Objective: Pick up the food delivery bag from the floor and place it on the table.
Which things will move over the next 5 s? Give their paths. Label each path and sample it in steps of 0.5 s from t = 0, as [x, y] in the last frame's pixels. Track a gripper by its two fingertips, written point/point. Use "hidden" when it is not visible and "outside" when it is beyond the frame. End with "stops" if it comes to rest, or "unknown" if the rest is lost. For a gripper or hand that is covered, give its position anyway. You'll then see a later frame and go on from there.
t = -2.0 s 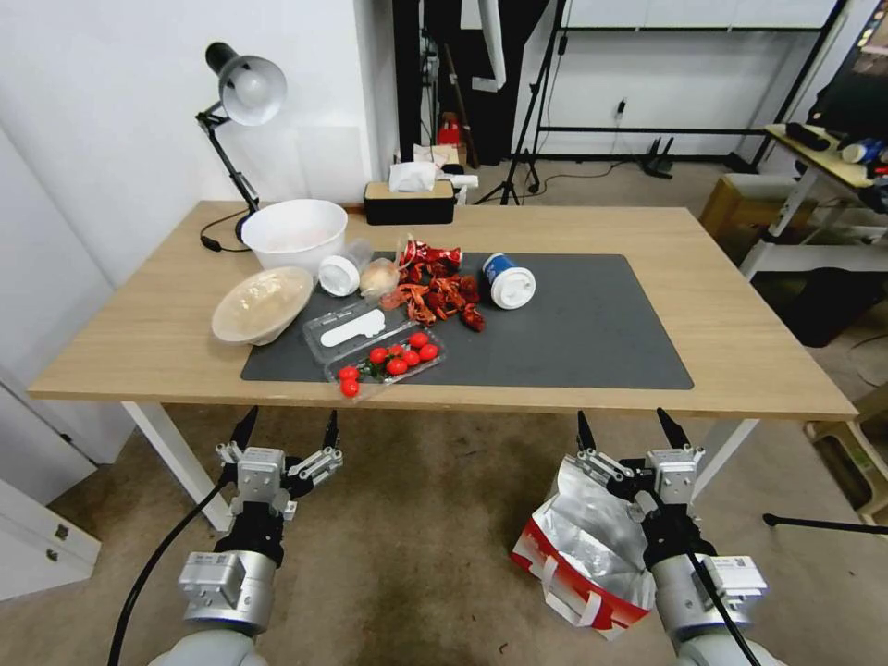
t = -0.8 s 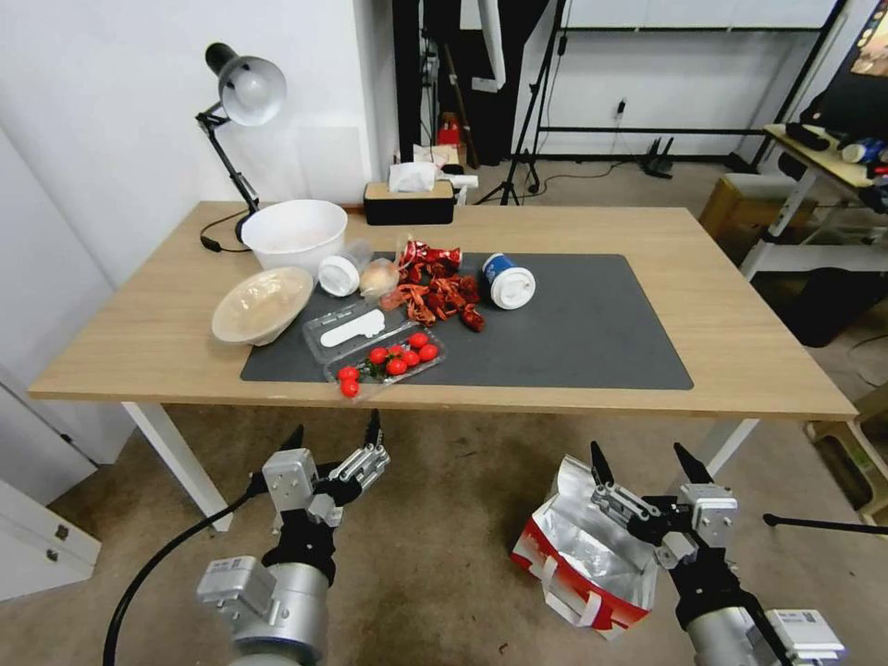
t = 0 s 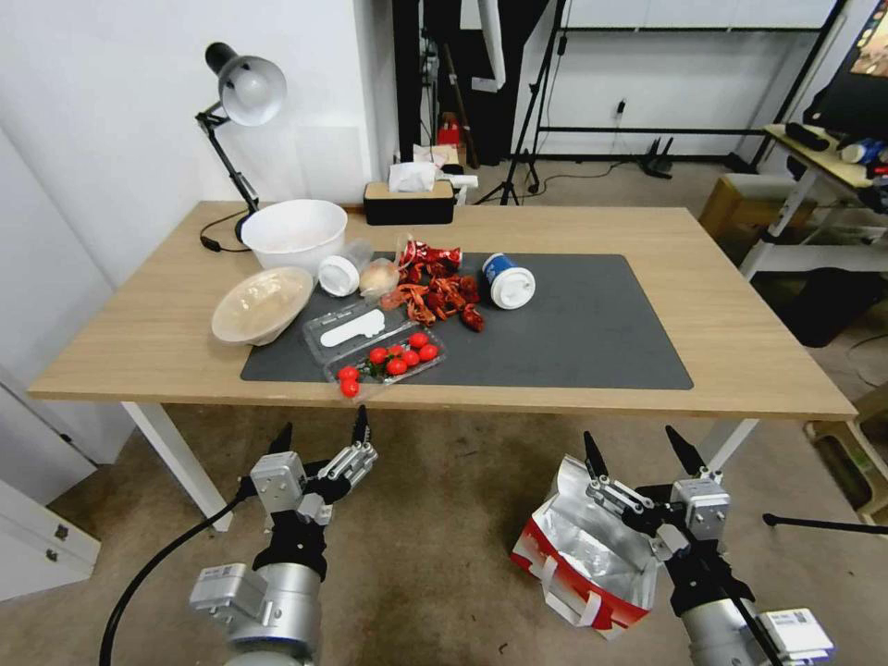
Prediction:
red and white food delivery bag: [588, 547] [591, 544] [593, 540] [597, 536] [602, 534] [606, 531] [610, 527] [613, 523] [616, 520] [620, 517] [623, 513]
robot's left gripper: [296, 423]/[366, 407] [283, 421]/[353, 404] [281, 422]/[351, 407] [274, 422]/[346, 415] [275, 427]/[348, 423] [275, 428]/[347, 424] [276, 429]/[348, 426] [279, 430]/[350, 427] stops
robot's right gripper: [666, 428]/[588, 434] [662, 431]/[585, 437] [660, 429]/[583, 435] [655, 428]/[582, 435] [647, 431]/[577, 441] [641, 438]/[573, 449] [638, 442]/[571, 453] [638, 445]/[570, 455] [635, 448]/[569, 458] stops

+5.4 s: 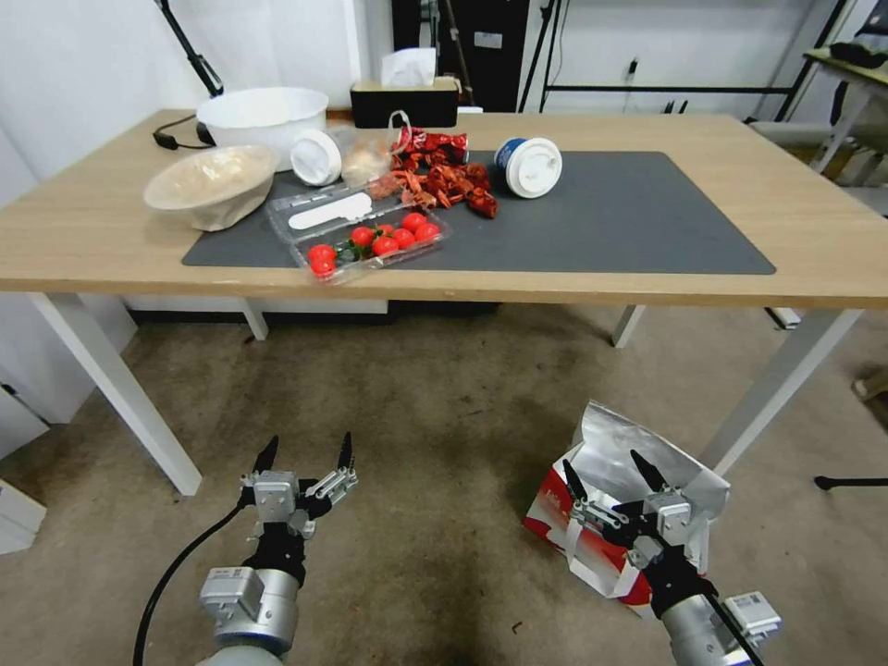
red and white food delivery bag: [626, 511] [630, 507] [634, 502] [638, 497] [642, 492] [645, 486] [649, 481] stops
robot's right gripper: [631, 452]/[566, 461] [630, 454]/[565, 464] [627, 456]/[564, 466] [628, 456]/[564, 466] [629, 454]/[565, 464] [628, 455]/[564, 465] [626, 457]/[563, 467] [626, 459]/[563, 470] [637, 432]/[577, 449] [693, 379]/[640, 404] [723, 384]/[680, 416]

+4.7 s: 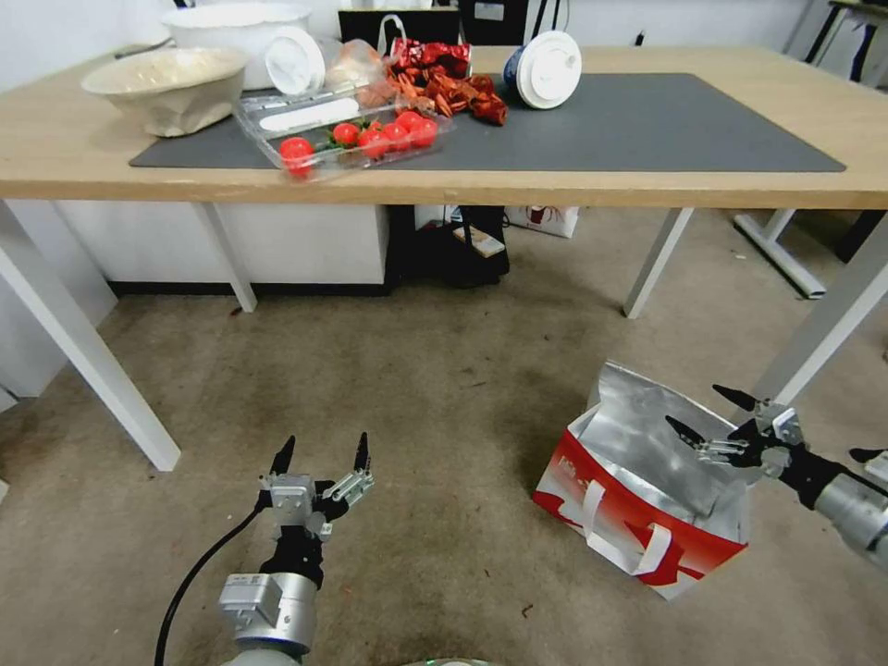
red and white food delivery bag: [649, 480] [649, 480] [649, 480] [649, 480] [649, 480] [649, 480] [671, 513] [692, 547] [713, 580] stops
robot's left gripper: [297, 437]/[366, 434] [297, 433]/[366, 429] [298, 434]/[366, 429] [293, 439]/[362, 433] [295, 443]/[363, 437] [294, 443]/[362, 436] [292, 443]/[360, 436] [289, 441]/[358, 435] [282, 436]/[351, 428] [268, 432]/[339, 421] [263, 429]/[335, 417]
robot's right gripper: [712, 387]/[665, 416] [739, 399]/[699, 433] [731, 409]/[696, 444] [704, 401]/[674, 435] [694, 415]/[667, 448] [681, 423]/[668, 438] [668, 435]/[668, 435] [662, 433]/[662, 433] [700, 480]/[700, 481] [696, 479]/[696, 479] [708, 475]/[708, 475]

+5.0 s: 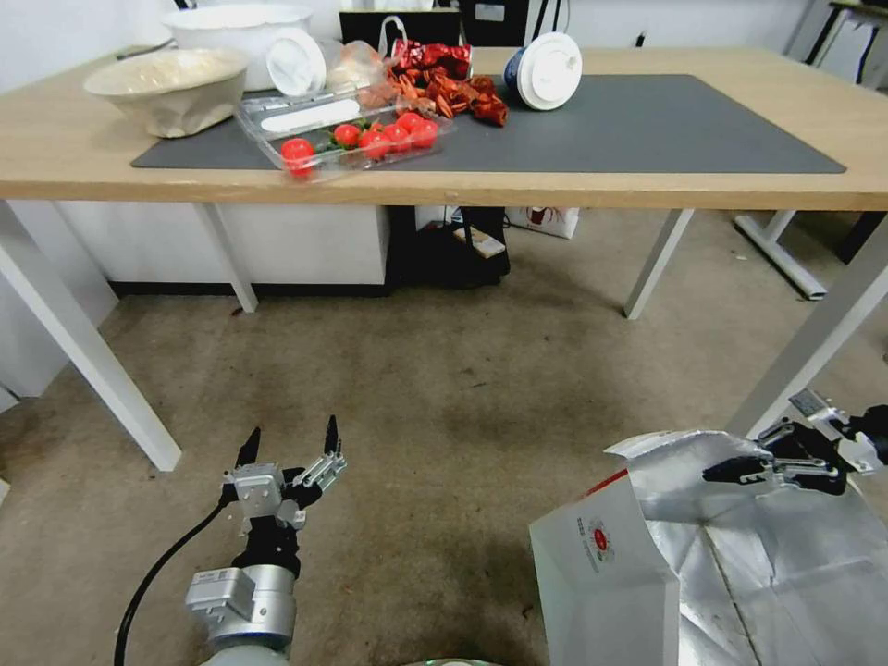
robot's left gripper: [263, 429]/[335, 417] [259, 425]/[330, 410] [250, 427]/[323, 412] stops

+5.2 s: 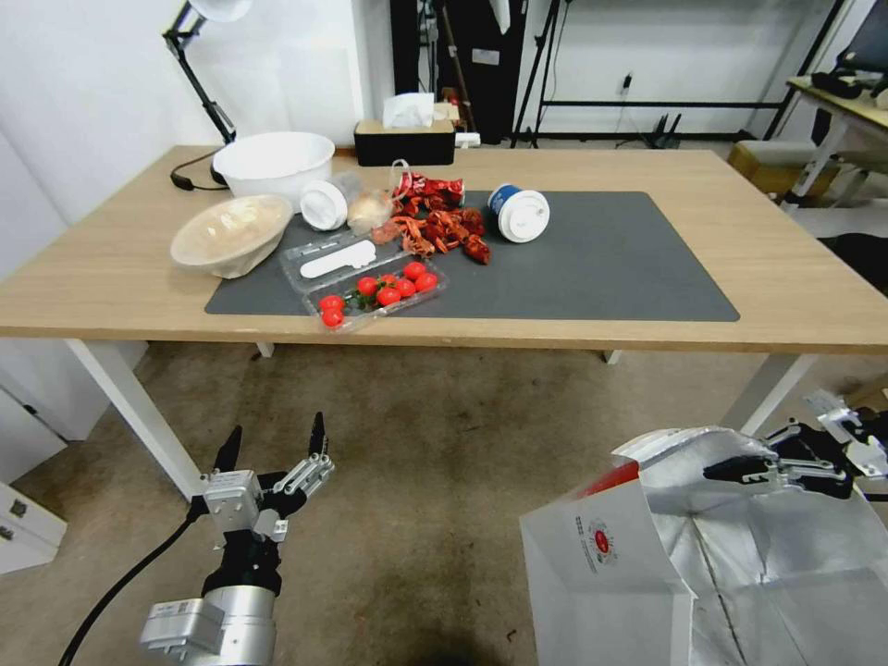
red and white food delivery bag: [717, 577] [717, 578] [717, 579] [717, 580] [717, 579] [716, 579] [717, 577] [718, 575] [719, 564] [705, 487] [664, 365]
robot's right gripper: [708, 474]/[708, 474] [707, 474]/[707, 474] [708, 475]/[708, 476] [706, 478]/[706, 478] [705, 477]/[706, 477] [704, 476]/[704, 476] [705, 475]/[705, 476] [705, 476]/[705, 476] [708, 468]/[708, 468] [712, 388]/[712, 388] [701, 286]/[701, 286]

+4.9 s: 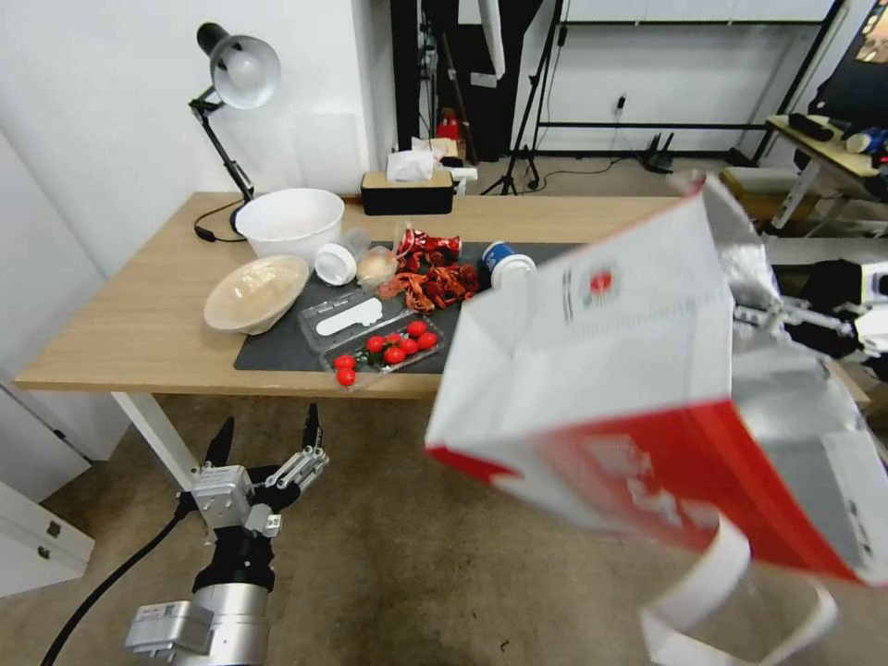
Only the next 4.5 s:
red and white food delivery bag: [672, 391] [635, 261] [659, 208] [654, 215] [645, 237] [656, 235] [665, 234] [665, 237] [665, 241] [658, 244]
robot's left gripper: [237, 417]/[316, 404] [233, 421]/[313, 408] [234, 422]/[314, 410] [236, 425]/[316, 413] [236, 427]/[316, 415] [237, 427]/[316, 415] [236, 434]/[317, 421] stops
robot's right gripper: [704, 310]/[704, 310] [717, 204]/[717, 204] [749, 178]/[749, 178] [736, 206]/[736, 206] [727, 227]/[727, 227] [730, 230]/[730, 230] [753, 226]/[753, 226] [757, 230]/[757, 230] [764, 232]/[754, 223] [795, 204]/[749, 182]

